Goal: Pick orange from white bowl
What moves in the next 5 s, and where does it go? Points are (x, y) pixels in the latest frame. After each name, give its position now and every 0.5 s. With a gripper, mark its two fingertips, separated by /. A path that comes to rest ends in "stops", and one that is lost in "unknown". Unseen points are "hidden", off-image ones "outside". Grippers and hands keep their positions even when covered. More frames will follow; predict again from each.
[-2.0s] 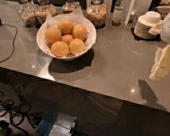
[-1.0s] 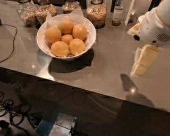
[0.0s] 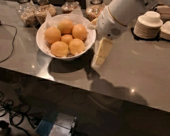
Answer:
robot gripper: (95, 66)/(88, 27) (93, 64)/(87, 25) (89, 56)/(85, 20) (84, 48)/(79, 16) (80, 42)/(72, 15) (81, 44)/(75, 19) (82, 45)/(76, 22) (79, 40)/(73, 20) (79, 38)/(72, 19) (79, 37)/(71, 19) (79, 37)/(73, 21)

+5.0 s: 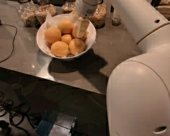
orange: (80, 32) (80, 32) (80, 32) (80, 32) (80, 32) (80, 33) (80, 33) (78, 30) (78, 26) (79, 28) (80, 29)
robot gripper: (79, 37)/(73, 21) (83, 40)/(74, 22) (83, 40)/(75, 22) (84, 43)/(77, 25) (85, 44)/(78, 26) (84, 43)/(78, 27) (84, 43)/(78, 27) (83, 38)/(76, 23) (82, 35)/(75, 19) (83, 39)/(76, 18) (83, 42)/(76, 17)

